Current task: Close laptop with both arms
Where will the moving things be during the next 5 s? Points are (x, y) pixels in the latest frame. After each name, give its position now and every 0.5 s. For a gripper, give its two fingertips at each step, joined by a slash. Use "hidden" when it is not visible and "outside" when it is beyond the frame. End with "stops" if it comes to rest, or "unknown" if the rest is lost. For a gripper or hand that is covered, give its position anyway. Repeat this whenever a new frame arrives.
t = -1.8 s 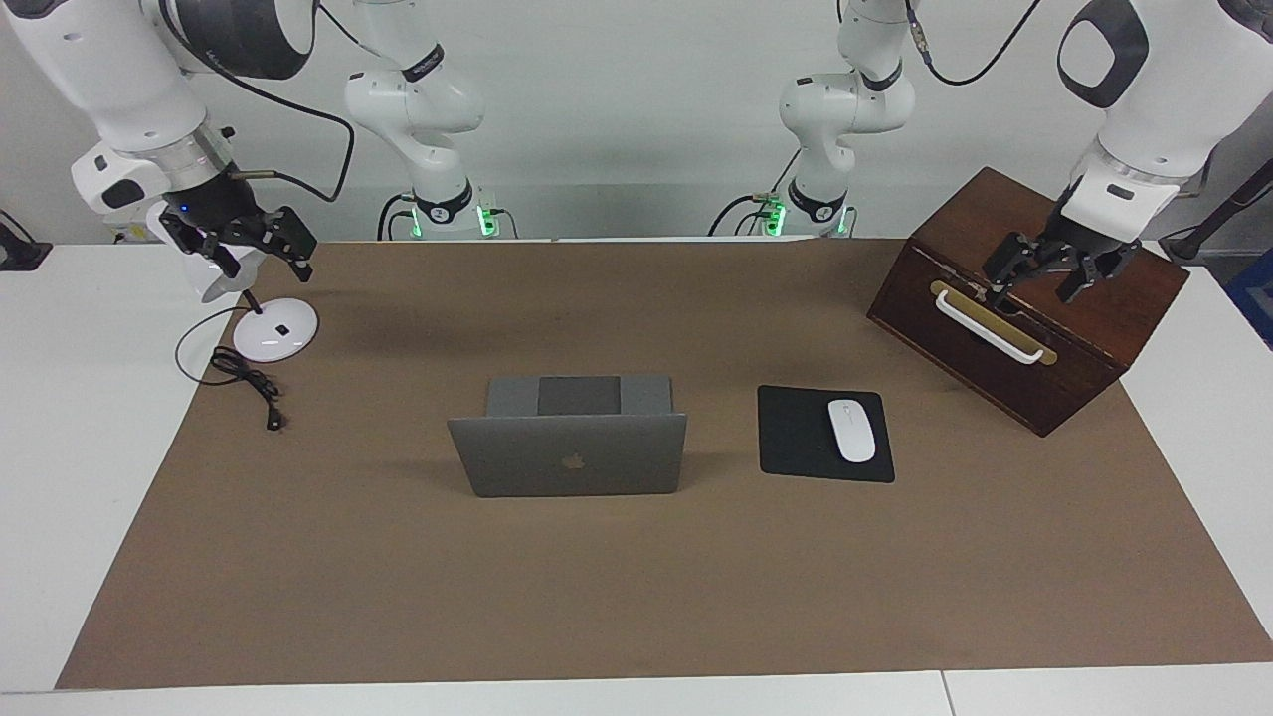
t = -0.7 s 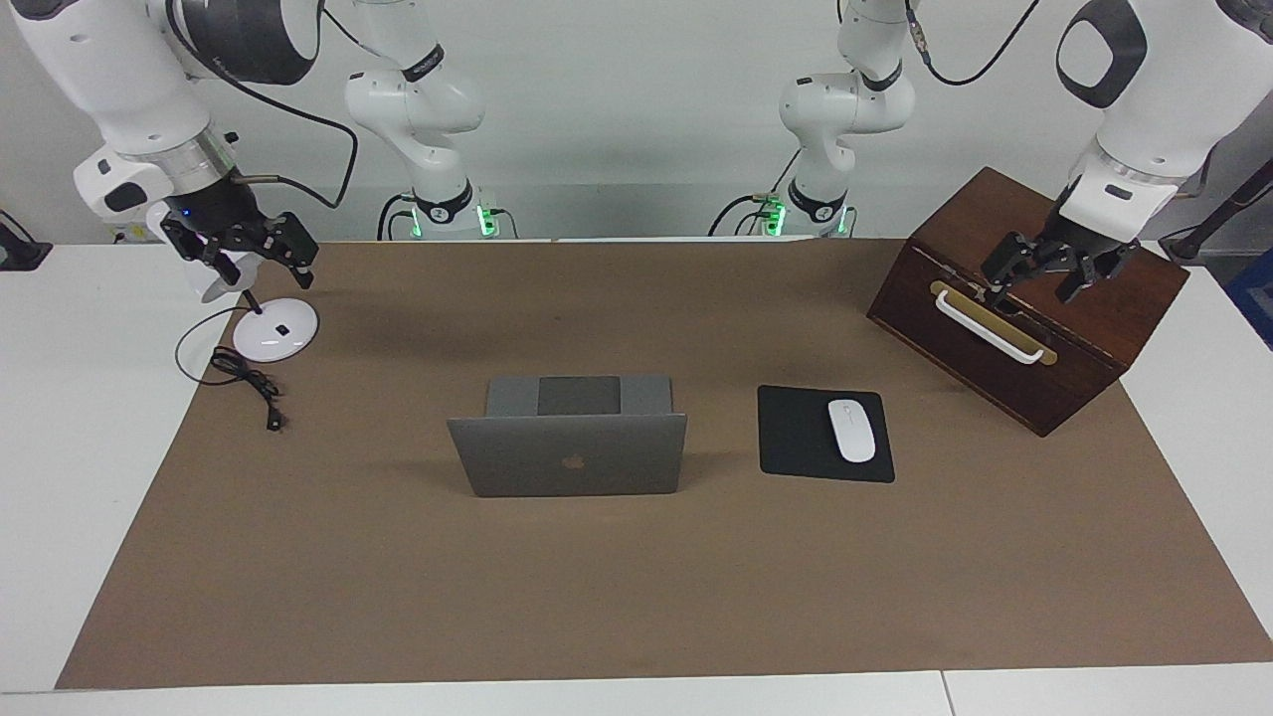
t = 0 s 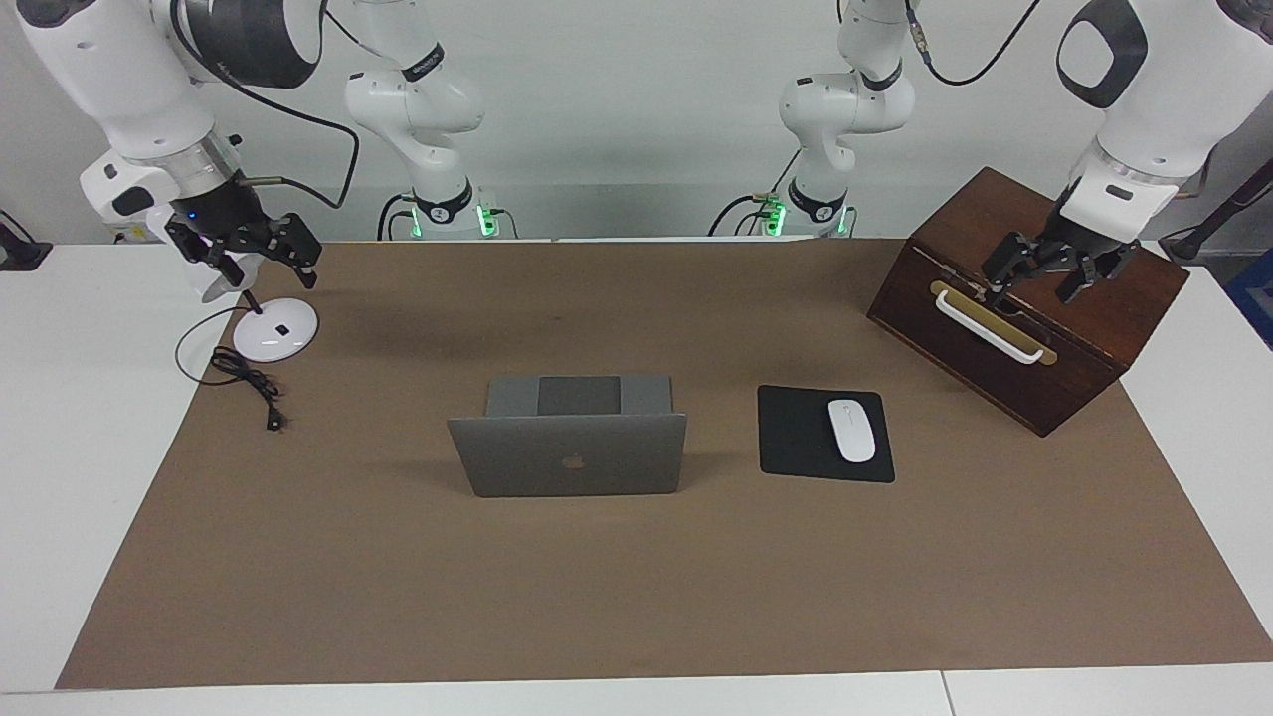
robot's left gripper: (996, 300)/(1061, 296) (1003, 300)/(1068, 295) (1010, 298)/(1075, 292) (1014, 297)/(1076, 291) (1034, 301)/(1044, 300) (1051, 312)/(1052, 312) (1051, 342)/(1051, 342) (984, 361)/(984, 361) (895, 361)/(895, 361) (806, 348)/(806, 348) (750, 349)/(751, 349)
robot's right gripper: (241, 282)/(309, 284) (238, 284)/(306, 286) (244, 295)/(296, 297) (248, 297)/(292, 299) (244, 296)/(295, 298) (250, 319)/(255, 319) (238, 389)/(239, 388) (396, 410)/(396, 410) (489, 394)/(489, 394) (531, 400)/(532, 400) (537, 414)/(538, 414)

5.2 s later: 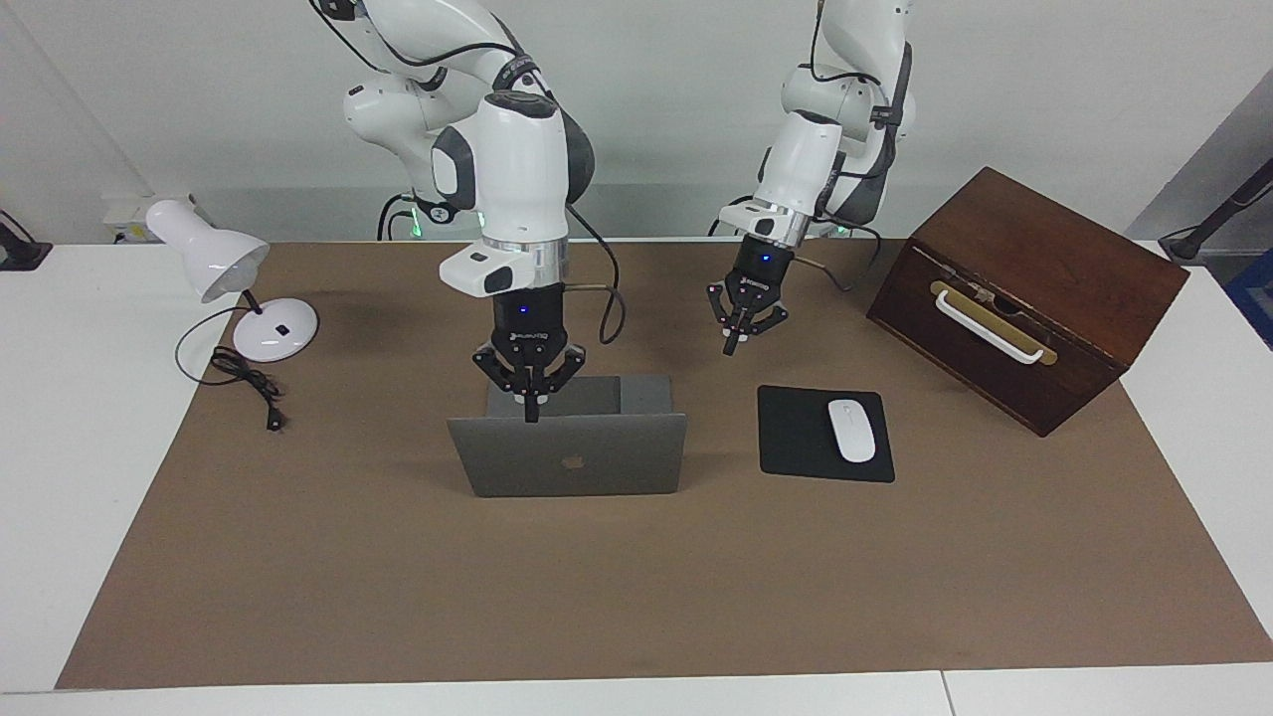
robot's left gripper: (730, 354)/(731, 354) (694, 364)/(695, 364) (671, 378)/(672, 378) (665, 393)/(666, 394) stops
robot's right gripper: (532, 420)/(532, 420) (532, 432)/(532, 432) (553, 450)/(554, 450) (556, 459)/(557, 459) (559, 460)/(559, 460) (560, 448)/(561, 448) (568, 409)/(568, 409) (558, 395)/(558, 395) (558, 396)/(559, 396) (561, 403)/(562, 402) (562, 407)/(563, 407)

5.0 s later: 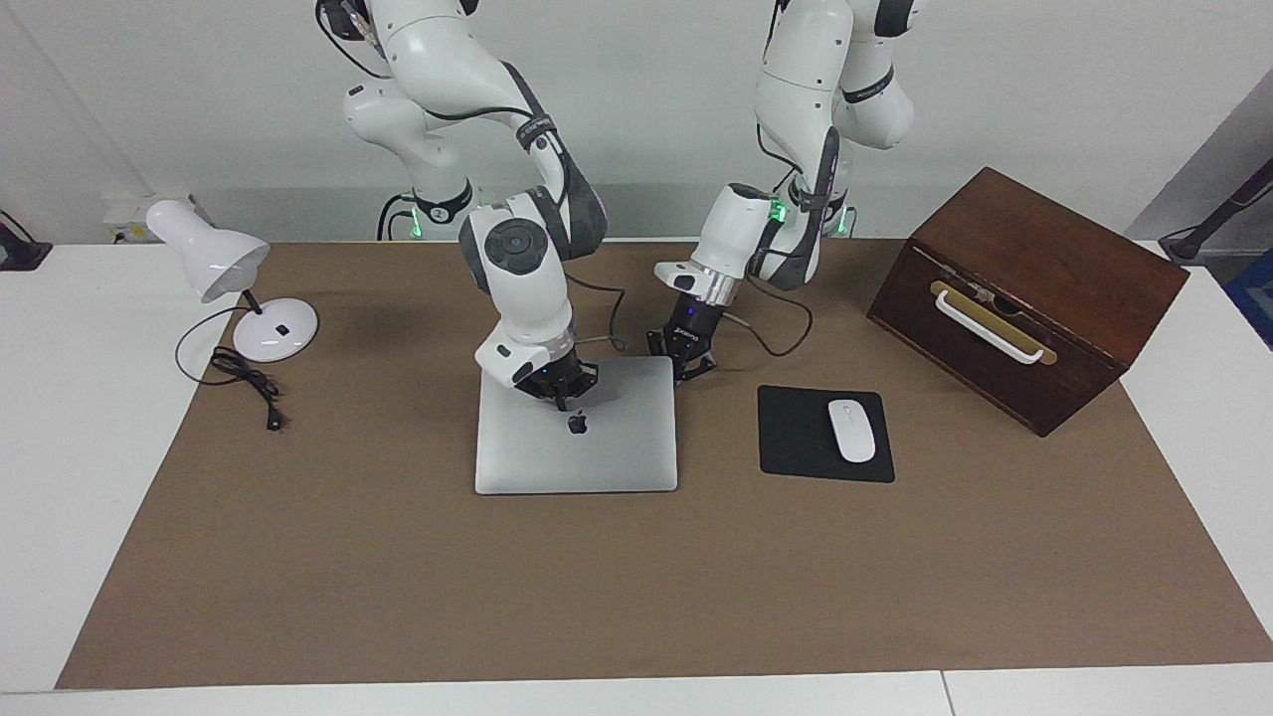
robot's left gripper: (662, 396)/(663, 397) (662, 396)/(663, 397) (662, 396)/(663, 397) (663, 397)/(663, 397) (667, 398)/(667, 398) (677, 392)/(677, 392) (682, 379)/(682, 380) (694, 350)/(694, 350) (739, 320)/(739, 320) (805, 300)/(806, 300) (930, 267)/(930, 267)
robot's right gripper: (563, 407)/(563, 407) (564, 406)/(565, 406) (549, 383)/(549, 383) (498, 381)/(499, 381) (360, 357)/(361, 357) (291, 303)/(292, 303) (295, 278)/(295, 278) (299, 277)/(299, 277) (295, 277)/(295, 277) (287, 296)/(287, 296) (273, 297)/(294, 297)

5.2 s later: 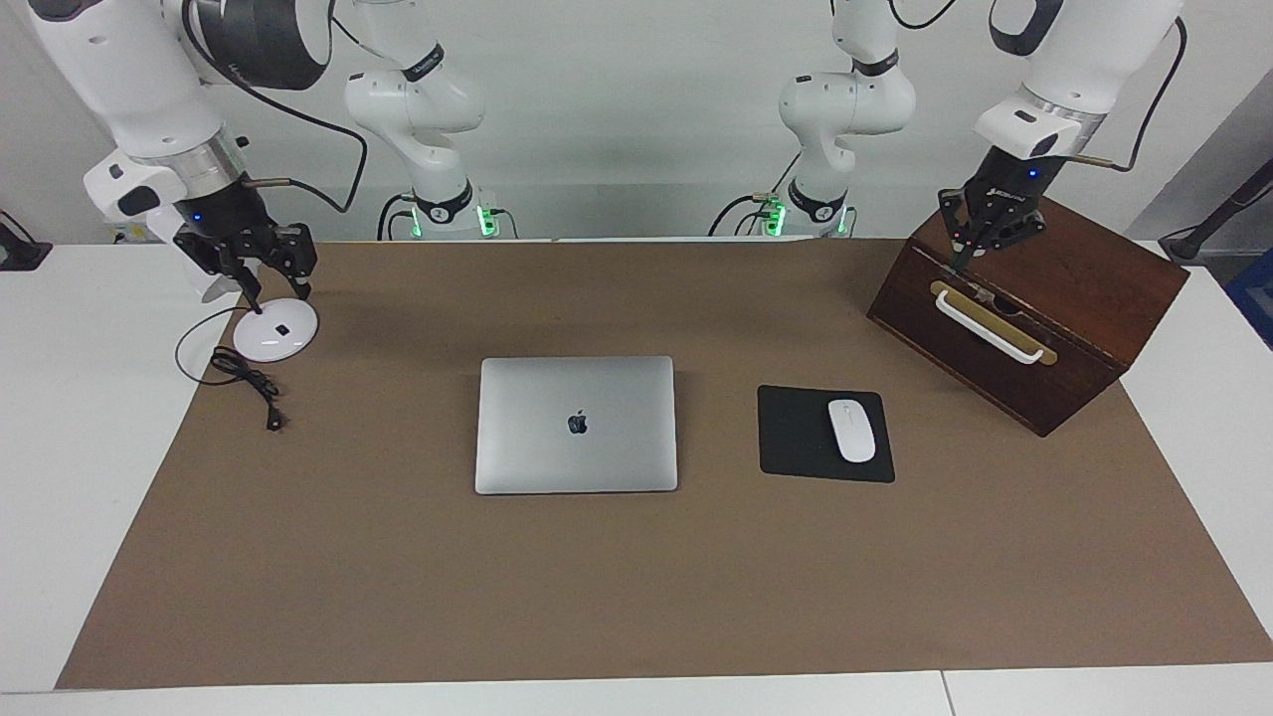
robot's left gripper: (960, 265)/(961, 265) (1011, 266)/(1031, 268) (1010, 271)/(1078, 277) (1005, 311)/(1069, 313) (989, 315)/(1050, 310) (987, 315)/(1049, 311) (984, 303)/(1045, 300) (979, 297)/(1040, 294) stops
robot's right gripper: (257, 294)/(303, 295) (232, 293)/(303, 295) stops

